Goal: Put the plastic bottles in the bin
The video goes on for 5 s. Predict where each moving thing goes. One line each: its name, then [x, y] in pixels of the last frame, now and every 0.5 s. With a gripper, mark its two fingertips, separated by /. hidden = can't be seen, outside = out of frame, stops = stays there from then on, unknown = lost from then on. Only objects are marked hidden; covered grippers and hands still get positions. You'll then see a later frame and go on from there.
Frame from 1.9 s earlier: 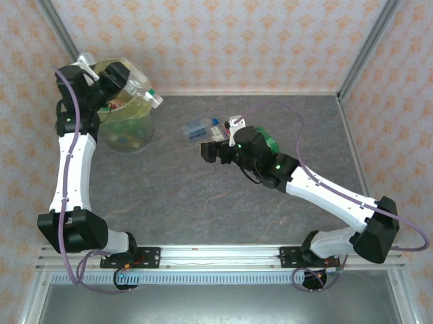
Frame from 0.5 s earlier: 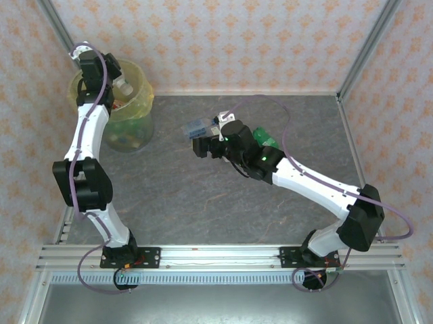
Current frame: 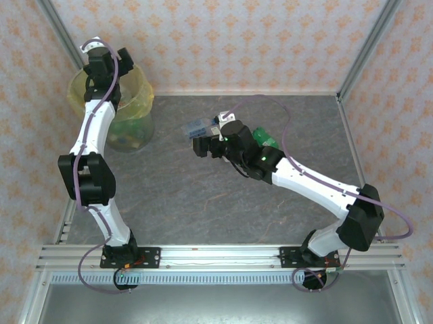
clear bottle with white and green label: [220, 140] [220, 140] [220, 140] [220, 140] [220, 140] [219, 136] [215, 127] [208, 118] [204, 118] [204, 117] [202, 113]
robot's left gripper: [95, 64]/[119, 53] [93, 58]/[116, 44] [108, 72]/[128, 58] [123, 89]/[145, 78] [121, 95]/[143, 84] [121, 95]/[142, 84] [137, 96]/[153, 85] [176, 104]/[188, 96] [190, 111]/[201, 104] [196, 111]/[203, 107] [191, 101]/[198, 98]
robot's right gripper: [197, 139]/[222, 134] [198, 139]/[223, 134] [212, 138]/[233, 138] [220, 149]/[235, 149] [218, 154]/[231, 154] [220, 155]/[227, 155] [211, 145]/[219, 143] [209, 138]/[218, 135] [205, 142]/[214, 138] [204, 141]/[213, 138] [199, 144]/[222, 135]

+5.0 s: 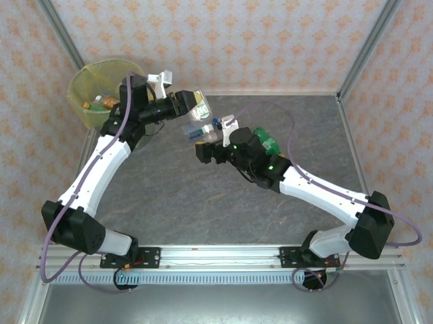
clear bottle with white and green label: [202, 113] [153, 88] [107, 66] [114, 79] [117, 83] [111, 88] hidden [110, 89] hidden hidden hidden
robot's left gripper: [191, 101]/[198, 98] [134, 75]/[142, 68] [84, 61]/[93, 51] [92, 69]/[102, 61] [96, 77]/[115, 61] [89, 72]/[109, 55] [116, 84]/[139, 70] [142, 103]/[164, 93] [136, 101]/[159, 91] [131, 90]/[154, 80] [136, 91]/[159, 81]
robot's right gripper: [199, 144]/[223, 135] [202, 139]/[226, 131] [203, 139]/[228, 131] [202, 134]/[227, 127] [204, 134]/[230, 128] [207, 133]/[234, 128] [213, 138]/[236, 137] [226, 147]/[242, 149] [228, 148]/[242, 150] [232, 150]/[239, 151] [231, 144]/[237, 144]

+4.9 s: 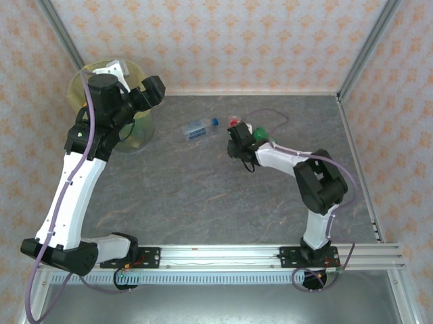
clear bottle with red flower label: [236, 132] [220, 122] [203, 113] [200, 108] [182, 95] [139, 80] [100, 64] [111, 76] [124, 82] stops
robot's left gripper: [134, 91]/[157, 81] [149, 96]/[169, 86] [178, 109]/[192, 101] [194, 110]/[203, 105] [187, 101]/[194, 96] [122, 82]/[129, 74] [92, 70]/[98, 60] [102, 76]/[109, 67] [110, 82]/[125, 66] [108, 74]/[126, 56] [123, 84]/[143, 69]
robot's right gripper: [233, 148]/[239, 148] [212, 136]/[219, 135] [203, 133]/[209, 131] [203, 131]/[209, 129] [195, 132]/[219, 126] [197, 131]/[221, 125] [199, 129]/[224, 124] [203, 126]/[229, 122] [203, 126]/[229, 122] [203, 126]/[229, 123] [209, 120]/[230, 124]

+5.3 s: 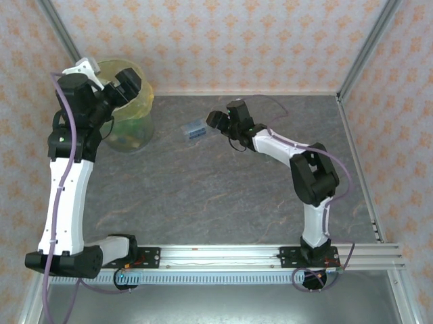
clear bottle with blue label: [199, 128] [199, 128] [199, 128] [199, 127] [201, 128] [202, 119] [209, 125] [211, 125] [209, 124] [206, 121] [177, 102]
robot's left gripper: [109, 87]/[132, 73] [102, 101]/[126, 87] [102, 107]/[126, 93] [104, 110]/[128, 96] [111, 115]/[135, 103] [143, 120]/[166, 117] [184, 126]/[205, 133] [198, 129]/[215, 137] [200, 130]/[213, 136] [199, 128]/[210, 134] [172, 111]/[185, 112]
robot's right gripper: [210, 119]/[224, 127] [211, 122]/[220, 131] [209, 117]/[215, 126] [209, 117]/[212, 123] [212, 118]/[215, 122] [215, 107]/[218, 111] [219, 113]/[223, 117] [220, 113]/[224, 116] [219, 113]/[223, 116] [217, 108]/[230, 119] [236, 101]/[250, 114]

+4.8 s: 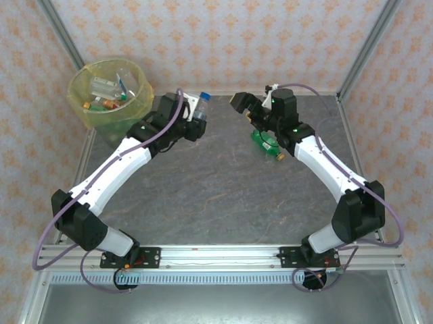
clear bottle with blue label: [198, 115] [144, 82] [107, 81] [99, 83] [110, 97] [114, 100] stops
robot's left gripper: [189, 119]/[201, 123] [140, 91]/[152, 87] [100, 88]/[105, 76] [100, 90]/[99, 77] [100, 96]/[95, 74] [96, 93]/[92, 67] [102, 80]/[107, 53] [144, 84]/[160, 65] [173, 98]/[193, 86] [174, 103]/[195, 92] [174, 106]/[195, 94]
robot's right gripper: [232, 101]/[246, 114] [236, 104]/[251, 116] [236, 108]/[251, 120] [237, 108]/[251, 120] [237, 108]/[251, 120] [238, 108]/[252, 120] [249, 119]/[267, 131] [273, 138]/[290, 152] [265, 143]/[283, 153] [258, 149]/[272, 155] [264, 155]/[268, 156]

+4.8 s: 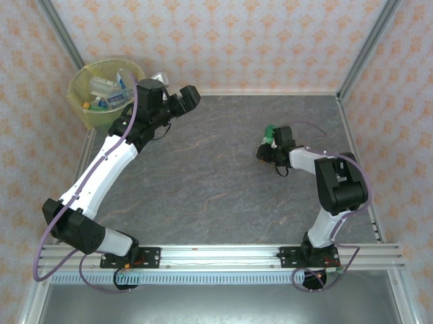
green bottle with yellow cap: [268, 141] [251, 133] [233, 124] [222, 119] [220, 121] [168, 89] [120, 67] [92, 68] [90, 81] [98, 93] [99, 98]
robot's left gripper: [174, 105]/[195, 93] [177, 108]/[196, 96] [192, 103]/[205, 95] [210, 111]/[222, 106] [214, 111]/[223, 109] [161, 77]/[169, 72] [104, 68]/[110, 58] [68, 60]/[77, 49] [60, 74]/[71, 66] [77, 87]/[87, 78] [77, 89]/[86, 80]
robot's right gripper: [260, 154]/[269, 157] [263, 152]/[268, 154] [235, 141]/[241, 141] [219, 142]/[224, 140] [214, 143]/[232, 138] [217, 136]/[240, 131] [214, 132]/[236, 127] [212, 135]/[234, 129] [213, 141]/[233, 134] [212, 142]/[233, 135] [209, 144]/[230, 137]

